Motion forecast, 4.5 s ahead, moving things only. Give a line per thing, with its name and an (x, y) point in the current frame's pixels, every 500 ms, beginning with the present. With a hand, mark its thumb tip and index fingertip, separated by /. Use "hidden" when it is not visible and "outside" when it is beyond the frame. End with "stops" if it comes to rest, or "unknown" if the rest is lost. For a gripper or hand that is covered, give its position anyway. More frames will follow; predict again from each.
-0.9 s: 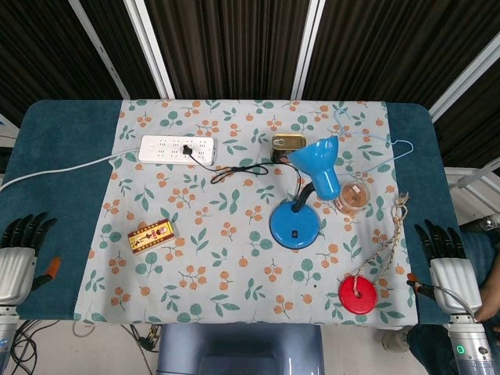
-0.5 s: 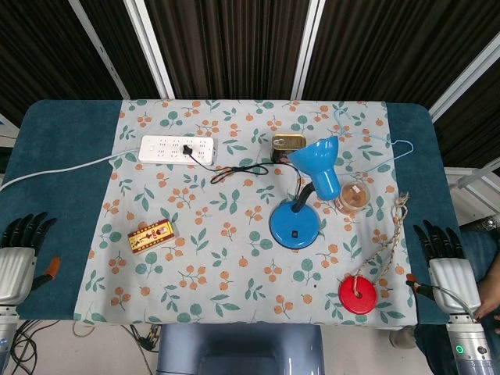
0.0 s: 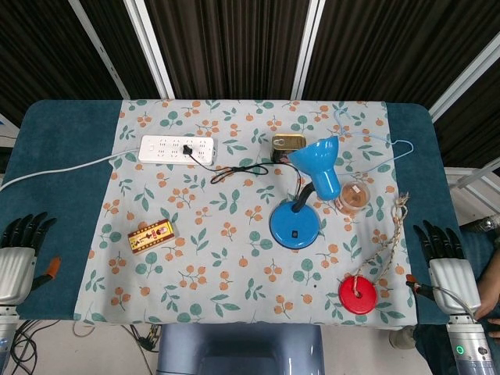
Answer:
right robot hand: (407, 275)/(413, 226) (382, 280)/(383, 230) (341, 276)/(334, 231) (316, 274)/(305, 234) (306, 271)/(295, 234) (306, 270)/(294, 234) (306, 270)/(294, 234) (306, 270)/(294, 234) (307, 266)/(295, 232) (341, 258)/(330, 215)

